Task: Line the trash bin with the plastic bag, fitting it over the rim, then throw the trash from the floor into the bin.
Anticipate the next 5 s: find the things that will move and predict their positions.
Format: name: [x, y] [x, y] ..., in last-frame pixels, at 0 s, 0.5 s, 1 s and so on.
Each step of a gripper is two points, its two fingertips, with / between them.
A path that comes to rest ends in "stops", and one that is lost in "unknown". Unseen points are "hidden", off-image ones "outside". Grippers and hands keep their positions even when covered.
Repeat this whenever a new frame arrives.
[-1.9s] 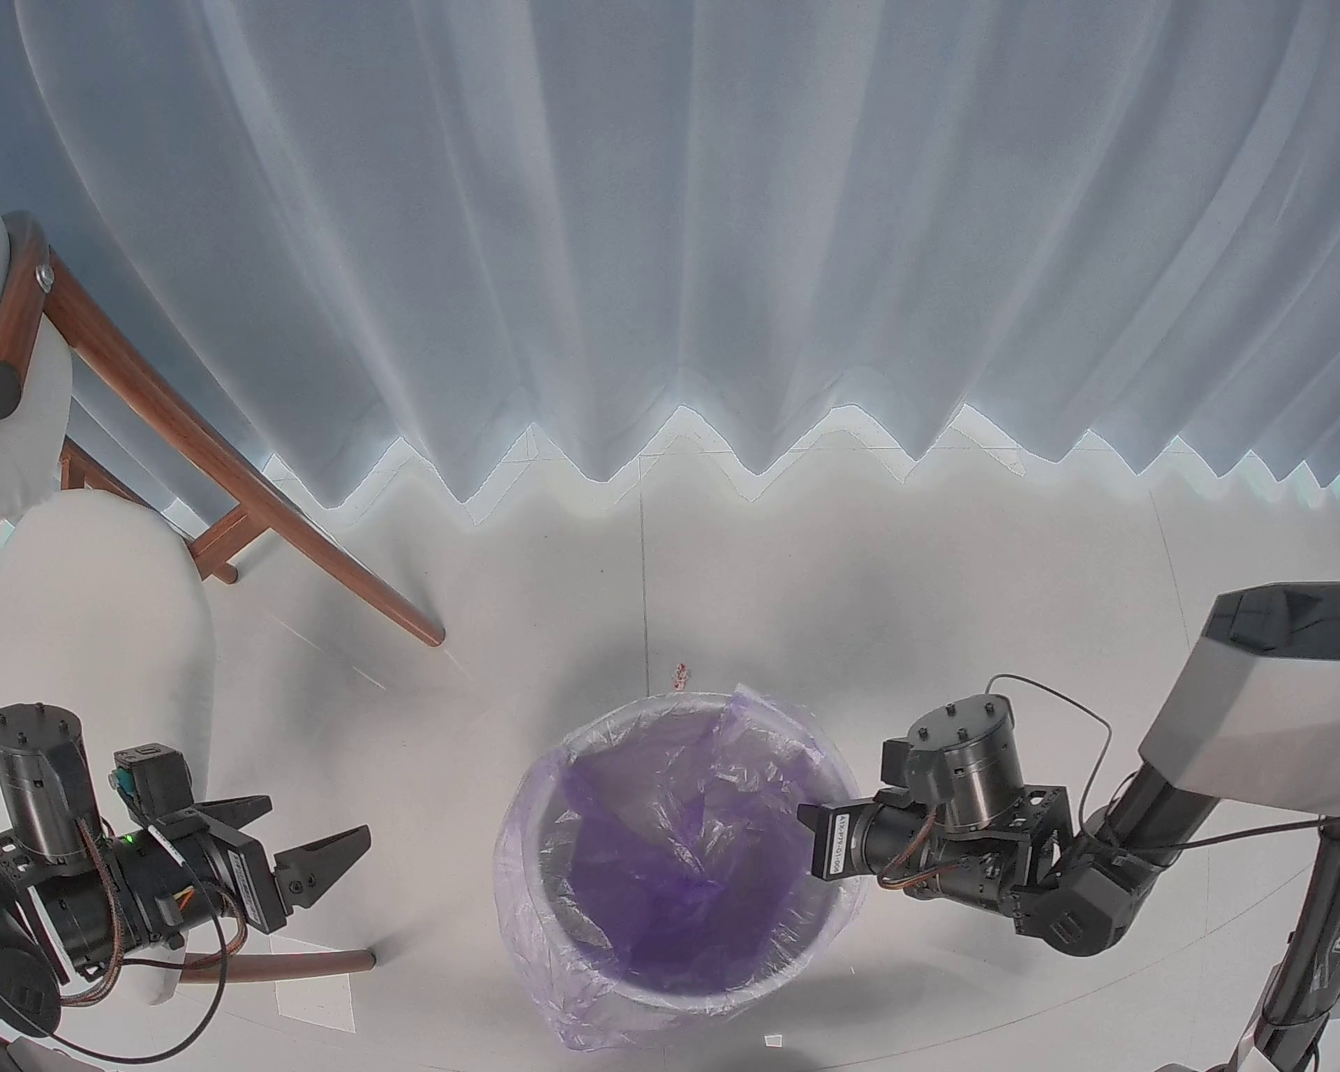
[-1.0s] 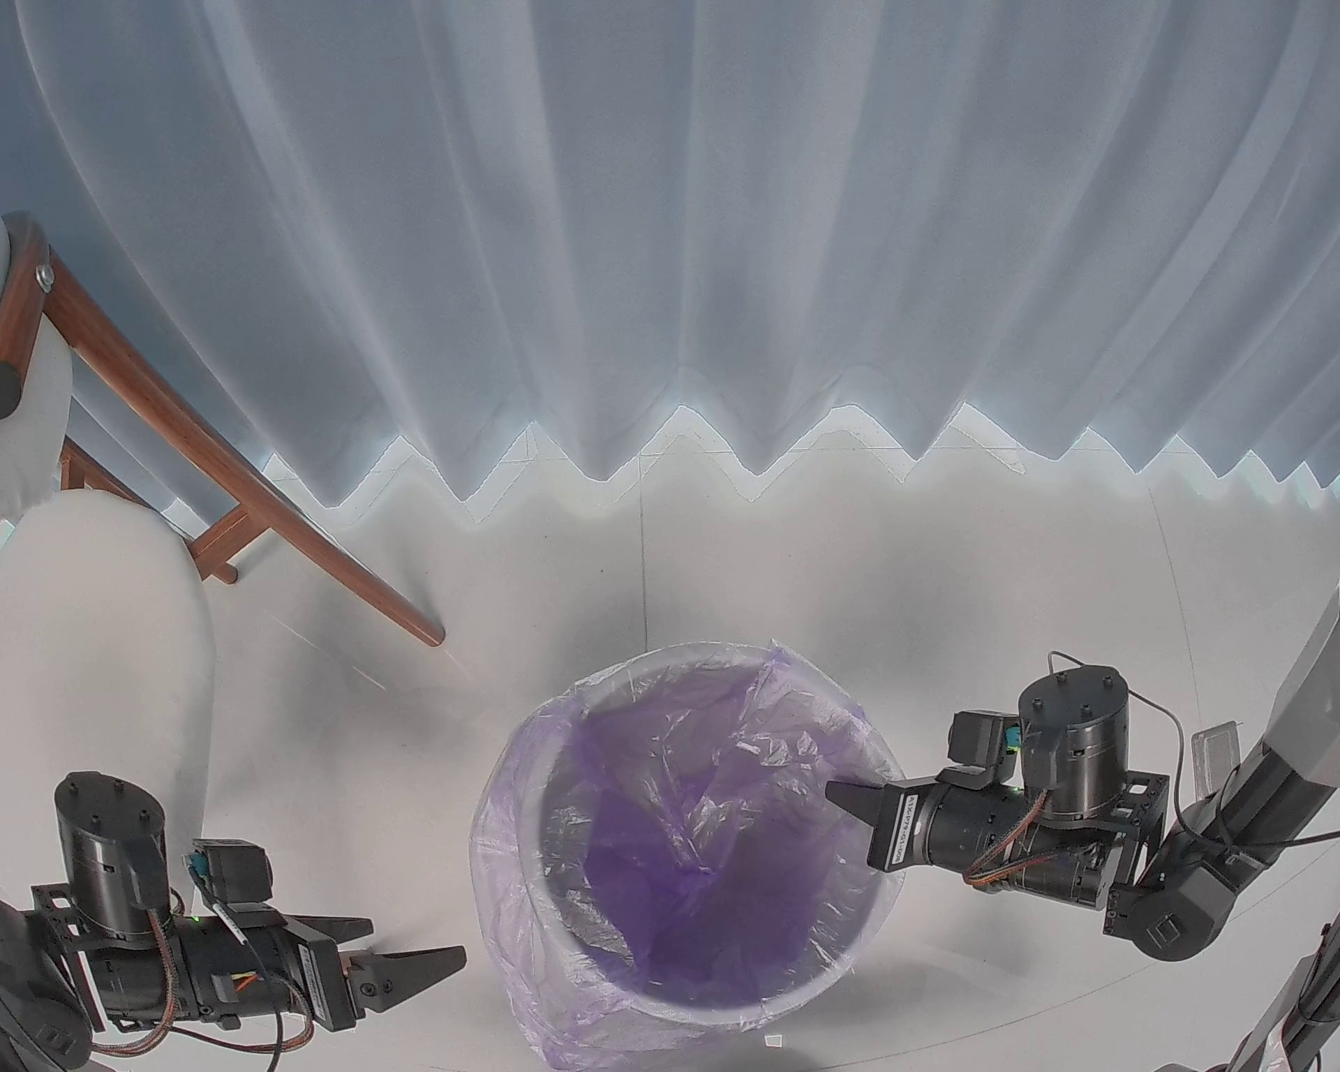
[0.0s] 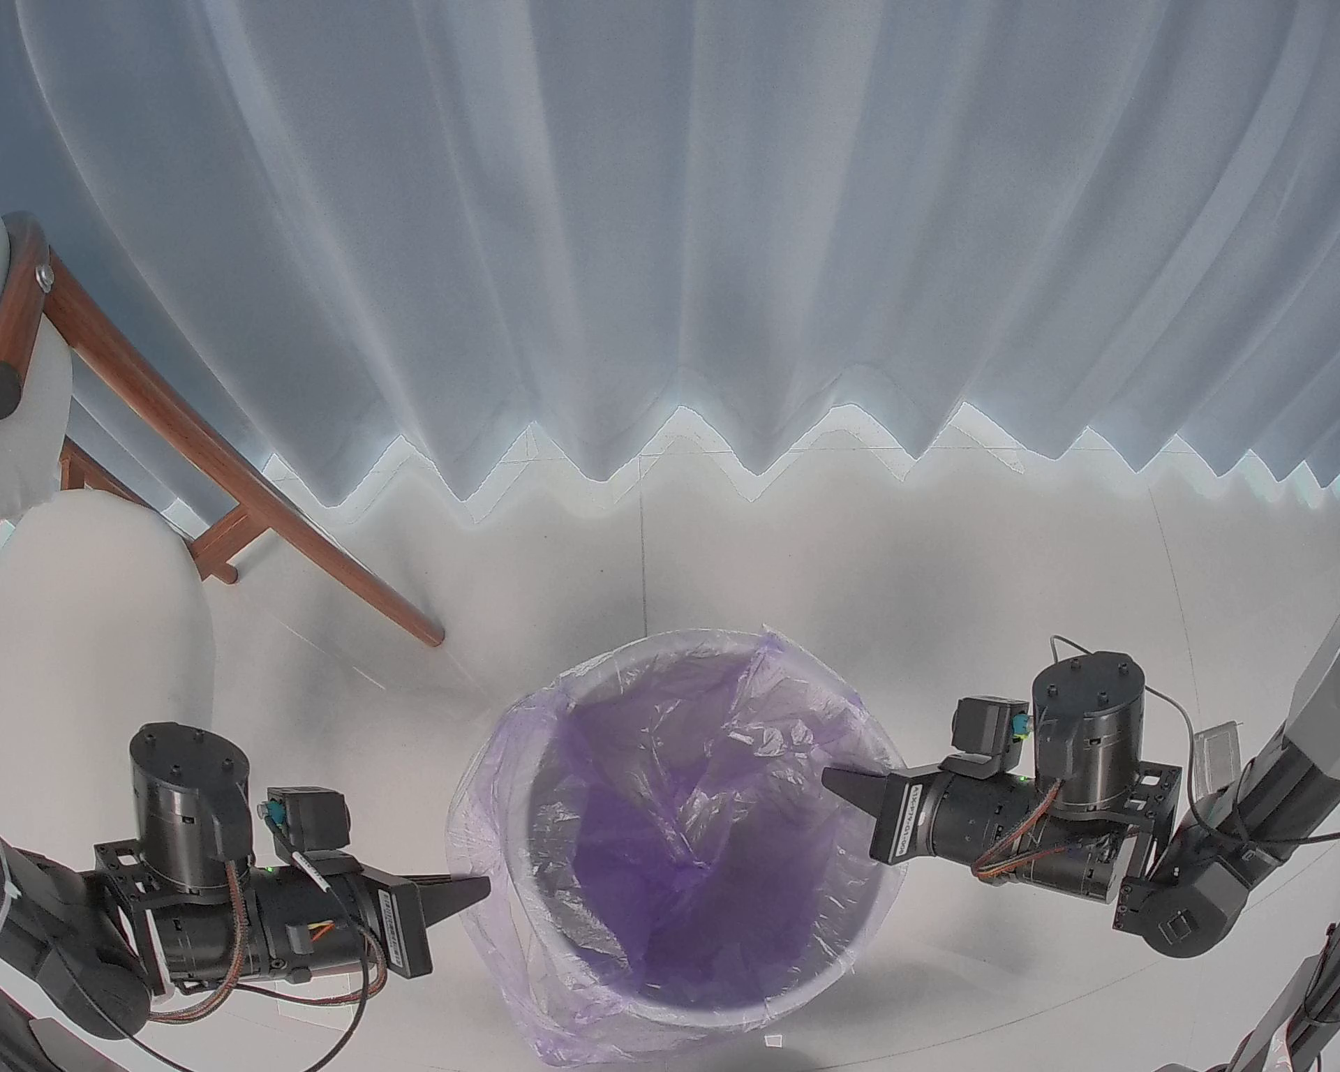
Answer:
round white trash bin: [706, 833] [720, 858] [720, 840] [750, 860] [772, 892] [762, 930] [764, 984] [768, 1001] [768, 986] [768, 972] [770, 937]
purple plastic bag: [676, 844] [693, 854] [693, 846] [705, 858] [718, 869] [733, 898] [727, 927] [735, 949] [738, 948] [741, 947] [745, 925]
robot's left gripper: [479, 885]/[488, 888] [476, 859]/[481, 860] [472, 916]/[477, 918] [431, 883]/[523, 906] [381, 824]/[453, 812] [383, 827]/[455, 815] [433, 872]/[512, 863] [480, 894]/[563, 889] [538, 900]/[543, 900] [540, 884]/[544, 884] [514, 891]/[550, 884]
robot's right gripper: [826, 784]/[838, 782] [838, 802]/[849, 799] [842, 781]/[852, 779] [844, 787]/[854, 785] [862, 789]/[869, 783] [851, 811]/[858, 804] [848, 844]/[852, 834] [849, 863]/[853, 854] [849, 857]/[854, 847] [852, 840]/[855, 832] [860, 829]/[863, 822]

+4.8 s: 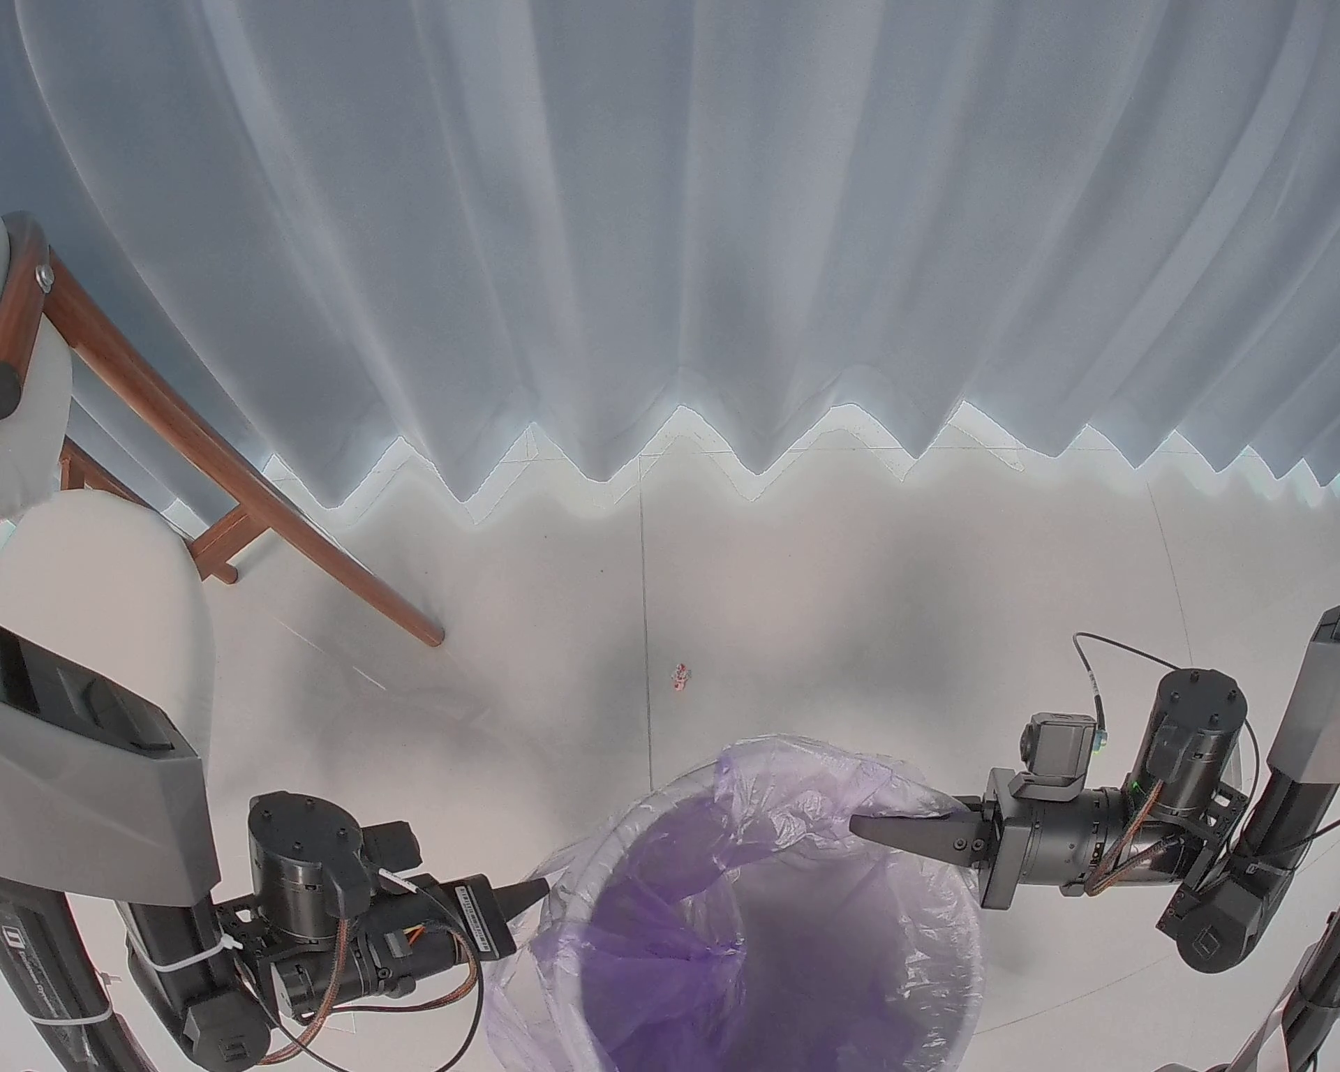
round white trash bin: [768, 963] [774, 899] [773, 780] [769, 730] [760, 724] [750, 724] [756, 697] [760, 687] [764, 690] [754, 745] [747, 766]
purple plastic bag: [743, 946] [747, 894] [744, 793] [743, 745] [735, 739] [724, 739] [724, 726] [731, 722] [738, 722] [752, 758] [754, 764]
robot's left gripper: [539, 890]/[543, 890] [463, 862]/[543, 836] [448, 824]/[521, 790] [497, 868]/[581, 845] [524, 880]/[613, 860] [549, 869]/[569, 865] [552, 904]/[557, 903] [537, 913]/[580, 906] [524, 916]/[626, 912] [471, 893]/[574, 903] [488, 864]/[606, 861]
robot's right gripper: [857, 833]/[860, 825] [873, 794]/[878, 790] [889, 724]/[896, 728] [894, 694]/[900, 702] [883, 693]/[890, 700] [876, 690]/[882, 697] [883, 672]/[888, 680] [884, 665]/[890, 674] [891, 660]/[897, 669] [880, 683]/[890, 685] [867, 688]/[879, 685]

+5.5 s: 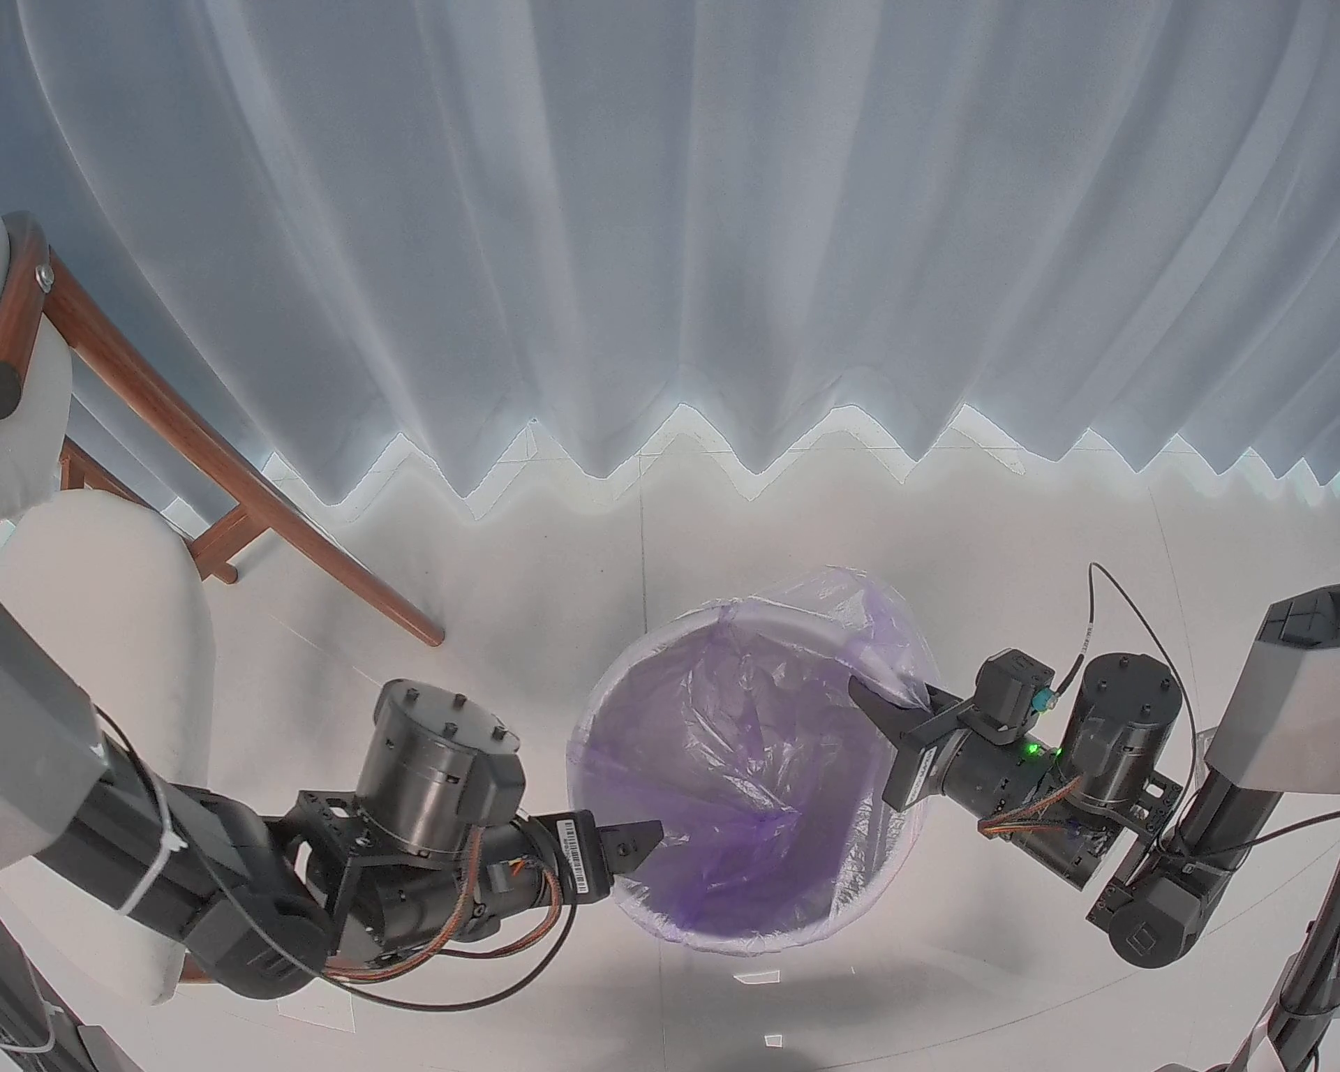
round white trash bin: [739, 773] [741, 769] [743, 766] [736, 764] [724, 764] [712, 764] [706, 762] [707, 770] [693, 775] [685, 781] [683, 796]
purple plastic bag: [747, 766] [749, 763] [751, 759] [748, 758] [743, 758] [738, 758] [737, 750] [737, 759] [724, 767] [719, 773] [714, 787]
robot's left gripper: [536, 847]/[655, 833] [582, 818]/[651, 802] [610, 795]/[624, 792] [612, 790]/[626, 787] [590, 785]/[603, 781] [570, 790]/[583, 786] [564, 786]/[578, 782] [574, 788]/[587, 784] [539, 769]/[552, 768] [545, 772]/[558, 771] [536, 782]/[549, 782]
robot's right gripper: [852, 690]/[866, 684] [854, 681]/[867, 675] [857, 681]/[871, 675] [829, 752]/[920, 709] [866, 729]/[948, 709] [907, 743]/[972, 737] [945, 795]/[971, 782] [1013, 713]/[1043, 715] [1012, 737]/[1038, 734] [945, 742]/[976, 732] [929, 746]/[931, 746]

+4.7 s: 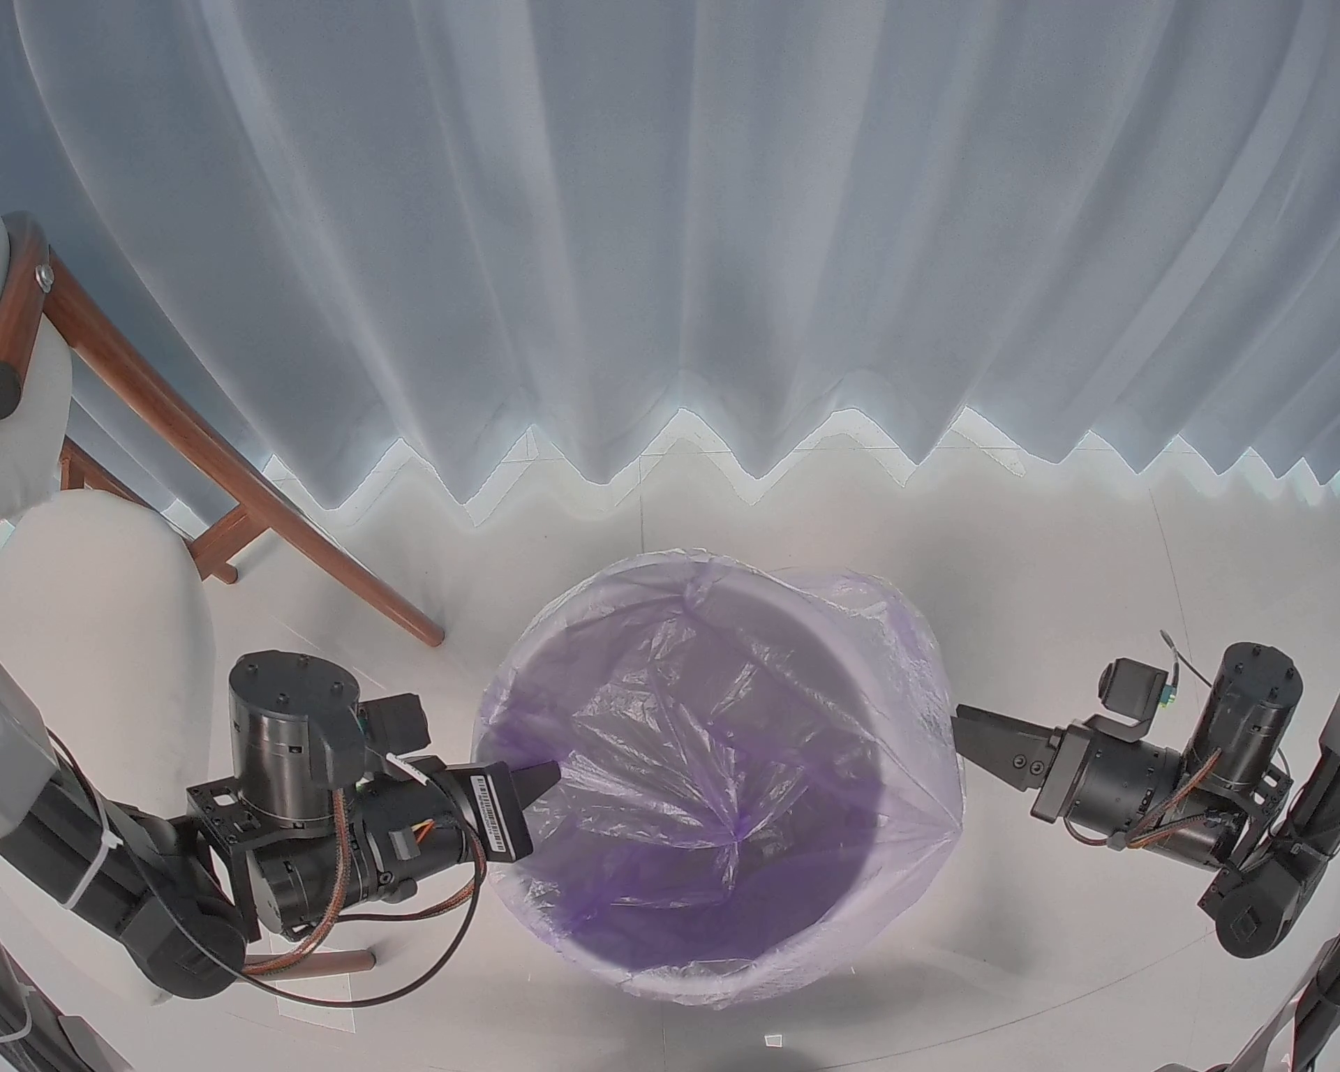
round white trash bin: [687, 783] [680, 804] [687, 825] [685, 823] [699, 779] [713, 736] [706, 726] [707, 731] [706, 724] [703, 708] [703, 666]
purple plastic bag: [720, 775] [710, 796] [695, 819] [693, 817] [700, 776] [707, 736] [699, 729] [701, 730] [699, 723] [695, 709] [693, 668]
crumpled white trash: hidden hidden hidden hidden hidden [817, 848] [817, 848] [817, 848] [817, 841] [818, 830] [817, 794]
robot's left gripper: [544, 775]/[557, 774] [532, 793]/[545, 793] [533, 800]/[546, 801] [531, 792]/[543, 793] [530, 761]/[544, 761] [580, 692]/[593, 691] [586, 705]/[598, 703] [561, 726]/[625, 717] [526, 748]/[629, 739] [510, 756]/[625, 757] [475, 799]/[591, 814]
robot's right gripper: [926, 733]/[957, 727] [926, 732]/[928, 732] [914, 742]/[917, 743] [904, 770]/[955, 771] [1022, 729]/[1063, 742] [1107, 640]/[1127, 679] [1119, 628]/[1136, 667] [1119, 628]/[1137, 665] [1118, 630]/[1139, 662] [1076, 636]/[1118, 658] [978, 667]/[1043, 684]

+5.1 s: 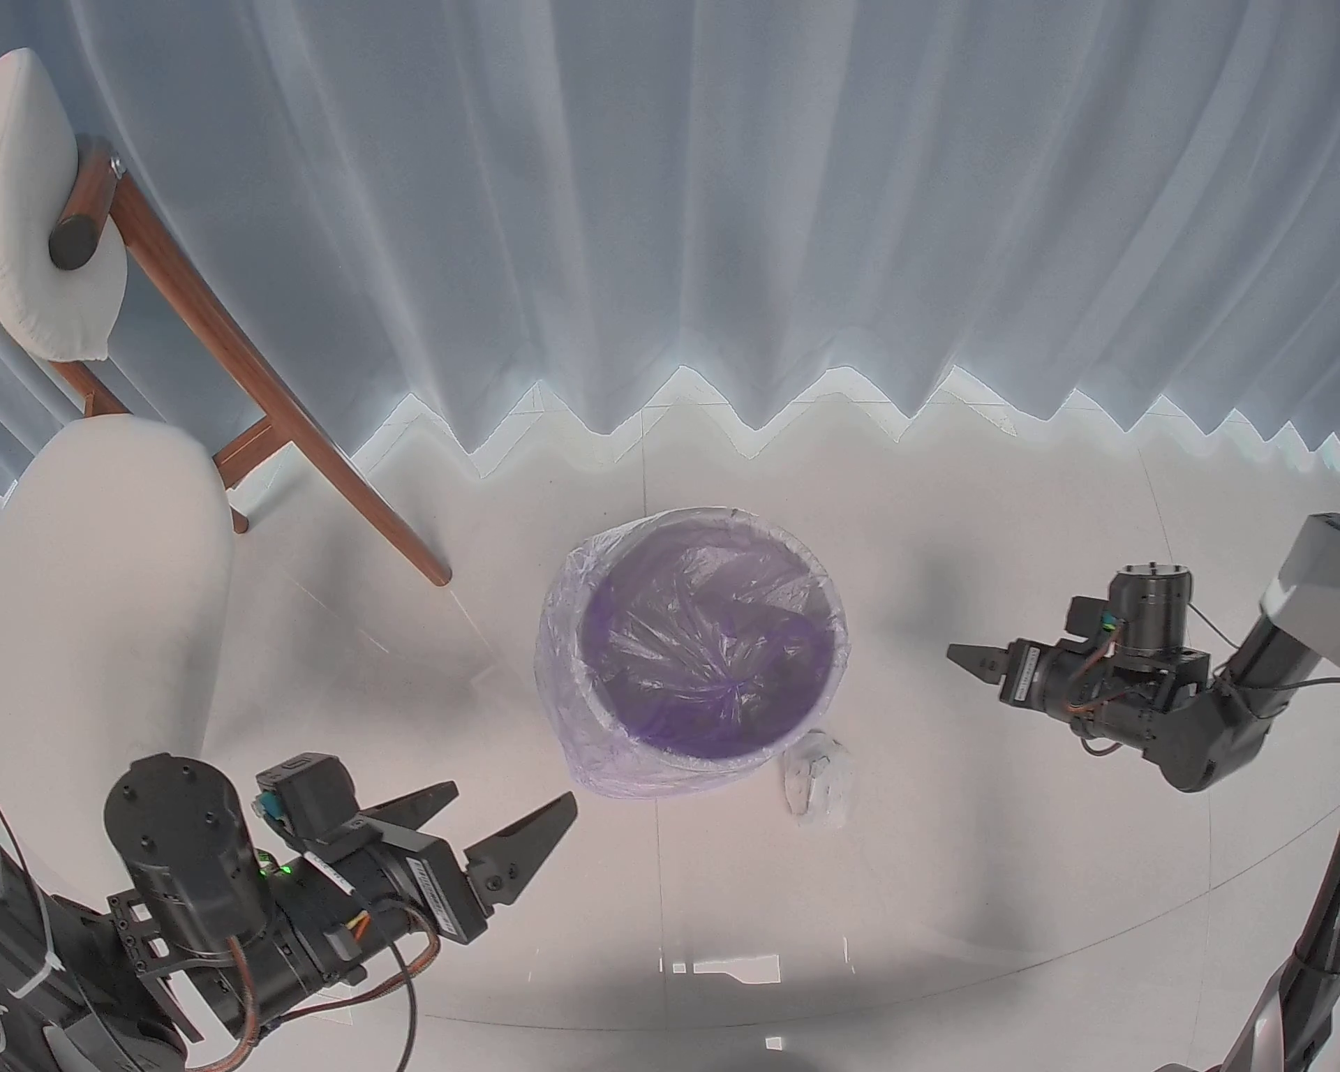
round white trash bin: [703, 649] [701, 630] [700, 598] [697, 550] stops
purple plastic bag: [693, 651] [691, 634] [690, 603] [689, 557] [689, 547] stops
crumpled white trash: [817, 779] [814, 762] [814, 734] [814, 693] [822, 678] [842, 668] [913, 543] [879, 370] [758, 374] [723, 411] [711, 457]
robot's left gripper: [454, 791]/[568, 805] [312, 739]/[408, 747] [267, 743]/[356, 746] [268, 743]/[358, 747] [265, 743]/[354, 744] [266, 743]/[355, 746] [253, 733]/[343, 734] [206, 703]/[295, 705] [169, 681]/[254, 676] [155, 677]/[239, 669] [155, 679]/[239, 670]
robot's right gripper: [949, 658]/[1017, 672] [858, 677]/[933, 675] [862, 701]/[936, 699] [799, 708]/[876, 698] [779, 682]/[842, 672] [844, 671]/[850, 670] [938, 548]/[943, 548] [877, 375]/[884, 375] [767, 386]/[775, 384] [732, 439]/[740, 437] [721, 458]/[743, 450]

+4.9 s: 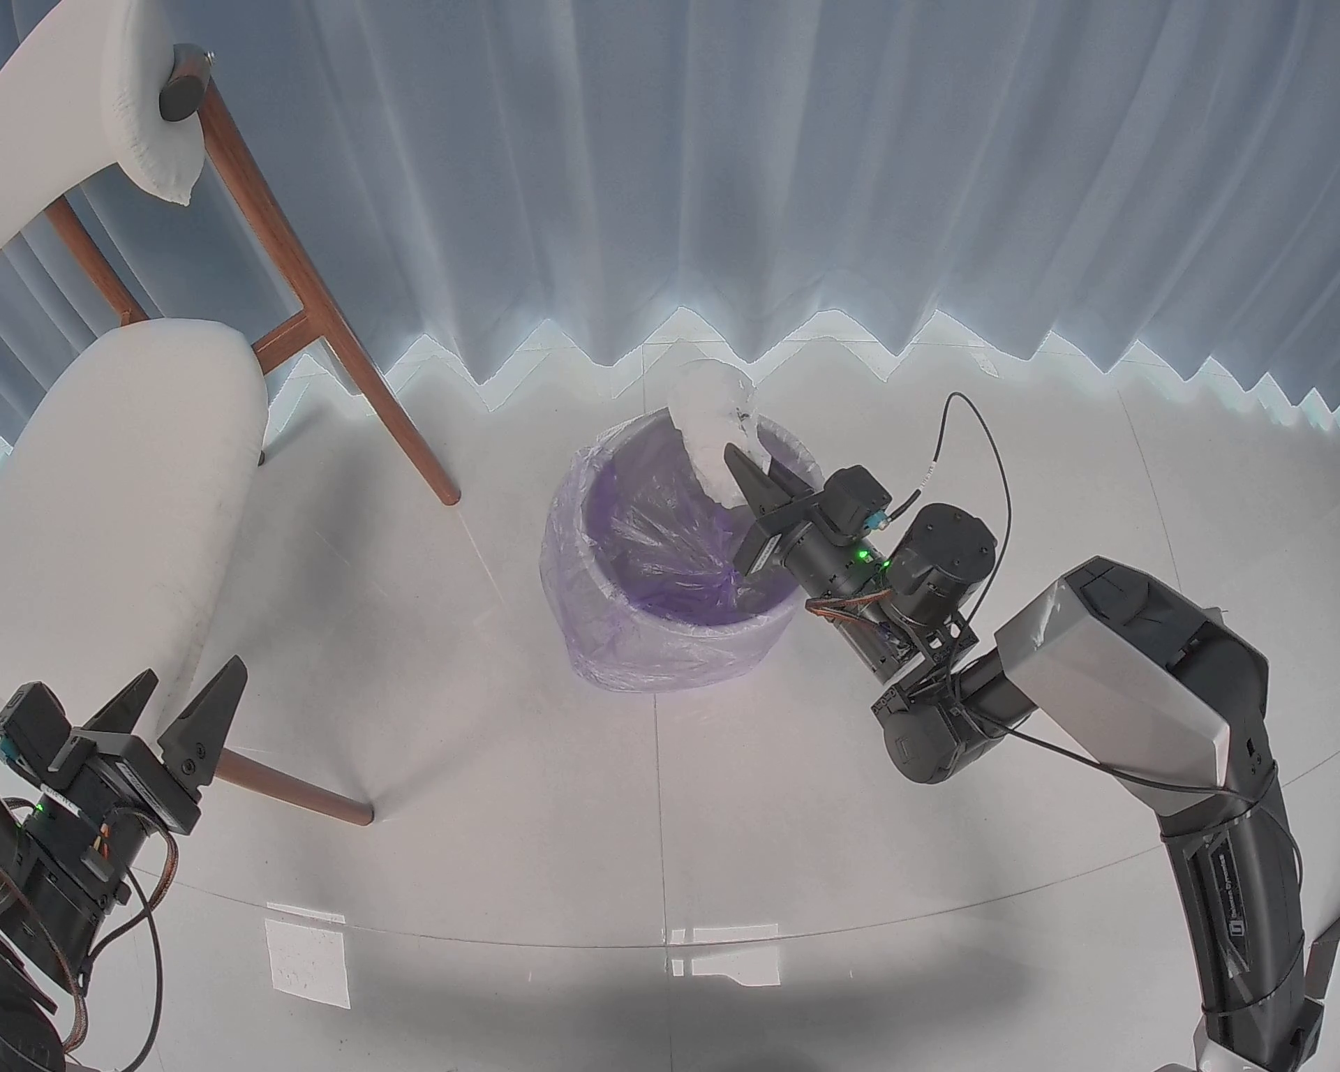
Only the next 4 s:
crumpled white trash: [716, 431] [693, 559] stops
robot's left gripper: [155, 679]/[239, 670] [156, 679]/[241, 671] [156, 685]/[241, 677] [108, 663]/[190, 655] [63, 760]/[145, 788] [102, 910]/[198, 968] [62, 902]/[153, 939] [84, 904]/[194, 982] [40, 898]/[124, 924]
robot's right gripper: [728, 457]/[736, 454] [691, 444]/[783, 416] [759, 333]/[854, 323] [1000, 235]/[1080, 256] [1318, 383]/outside [1311, 823]/outside [1226, 934]/[1297, 858] [1220, 944]/[1294, 862] [1245, 920]/[1315, 855]

